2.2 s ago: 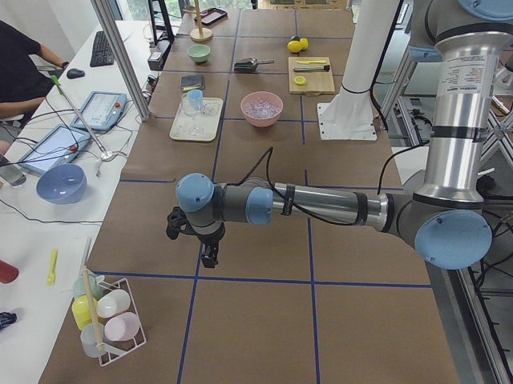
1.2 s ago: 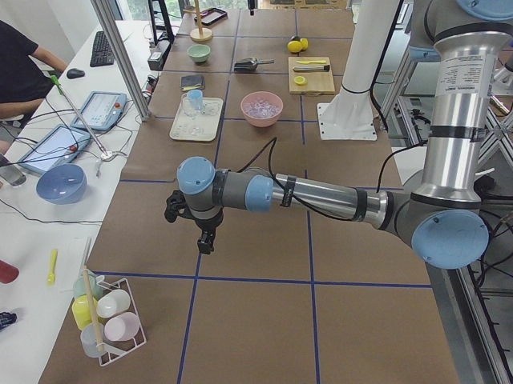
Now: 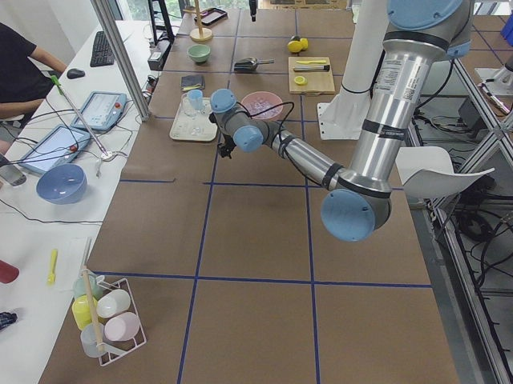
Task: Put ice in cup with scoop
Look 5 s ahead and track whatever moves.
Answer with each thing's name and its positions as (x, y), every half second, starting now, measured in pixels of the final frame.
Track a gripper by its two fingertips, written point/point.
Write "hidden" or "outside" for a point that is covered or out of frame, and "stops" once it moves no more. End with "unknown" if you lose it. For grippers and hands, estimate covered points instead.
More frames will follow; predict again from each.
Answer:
robot's left gripper: (231, 156)/(249, 145) (245, 141)/(264, 136) (258, 135)/(276, 133) (259, 129)/(277, 128) (259, 128)/(277, 127) stops
robot's right gripper: (255, 24)/(254, 19) (258, 28)/(258, 22) (264, 33)/(264, 27) (271, 42)/(271, 35) (276, 50)/(276, 43) (273, 57)/(274, 48) (270, 63)/(271, 54) (271, 68)/(273, 59) (270, 70)/(271, 62) stops

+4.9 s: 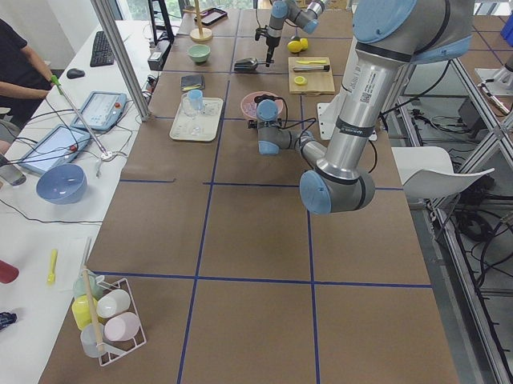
metal scoop: (251, 63) (251, 63) (251, 60) (249, 56) (246, 56) (249, 64) (252, 71) (256, 74) (260, 77) (263, 80) (266, 83)
robot's right gripper: (268, 68)/(270, 62) (270, 70)/(271, 64) (270, 67)/(271, 65) (270, 61)/(270, 59) (268, 57)/(267, 56) (269, 63)/(266, 62) (273, 61)/(270, 59) (272, 53)/(268, 51) (272, 54)/(268, 52) (274, 59)/(270, 57) (275, 58)/(271, 57)

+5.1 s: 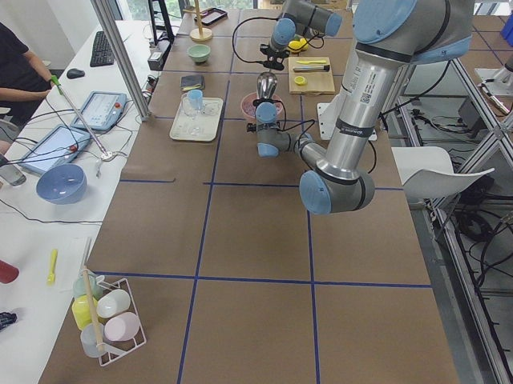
metal scoop: (267, 83) (266, 88) (265, 92) (264, 96) (262, 98) (260, 99) (259, 99) (257, 99) (256, 96) (255, 91) (242, 86)
robot's right gripper: (275, 59)/(271, 58) (274, 62)/(270, 62) (274, 70)/(270, 69) (272, 76)/(268, 75) (271, 81)/(267, 80) (271, 86)/(267, 85) (271, 90)/(268, 89) (270, 87)/(267, 87) (271, 88)/(267, 87) (272, 84)/(269, 83) (271, 79)/(268, 77)

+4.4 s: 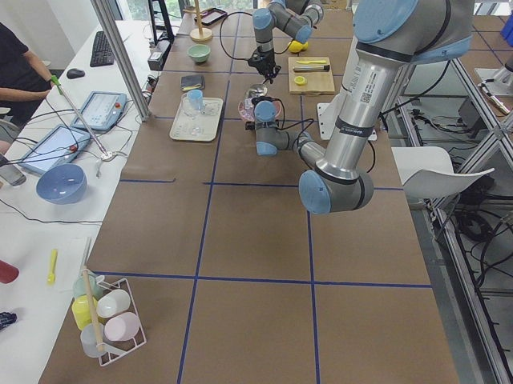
metal scoop: (256, 92) (244, 86) (231, 80) (219, 75) (214, 75) (209, 76) stops
robot's right gripper: (272, 84)/(269, 83) (271, 79)/(268, 78) (262, 74)/(260, 72) (247, 74)/(246, 72) (238, 76)/(237, 74) (237, 76)/(236, 73) (238, 77)/(237, 75) (239, 74)/(238, 71) (237, 75)/(237, 73) (238, 72)/(238, 70) (235, 69)/(234, 67)

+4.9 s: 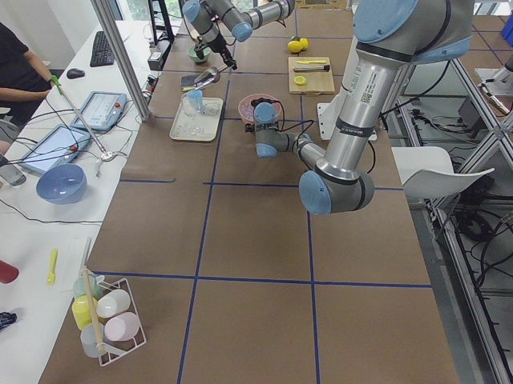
metal scoop: (210, 77) (209, 76) (209, 76) (214, 68) (225, 54) (234, 48) (241, 49) (247, 51) (248, 55) (249, 59) (251, 60)
robot's left gripper: (252, 130)/(270, 130) (252, 131)/(270, 130) (252, 130)/(270, 129) (252, 130)/(270, 129) (252, 130)/(270, 129) (248, 132)/(266, 130) (235, 144)/(254, 141) (218, 165)/(238, 161) (209, 199)/(229, 191) (200, 221)/(220, 209) (200, 226)/(219, 212)
robot's right gripper: (237, 70)/(236, 67) (233, 69)/(232, 66) (234, 68)/(234, 65) (241, 63)/(240, 61) (253, 55)/(253, 53) (259, 50)/(259, 47) (265, 52)/(265, 49) (269, 57)/(269, 54) (269, 61)/(269, 58) (272, 64)/(272, 61) (273, 65)/(273, 62)

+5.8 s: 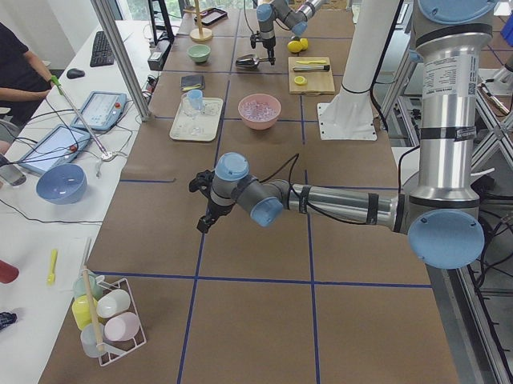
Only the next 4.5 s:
robot's left gripper: (205, 231)/(223, 215) (206, 233)/(223, 216) (205, 246)/(221, 225) (215, 261)/(226, 234) (215, 262)/(223, 233) (221, 276)/(229, 248) (223, 276)/(229, 248) (225, 277)/(234, 249) (229, 278)/(238, 250) (230, 280)/(239, 252)
robot's right gripper: (274, 66)/(274, 64) (273, 67)/(273, 61) (266, 55)/(267, 46) (260, 35)/(261, 27) (259, 23)/(260, 15) (258, 21)/(259, 14) stops

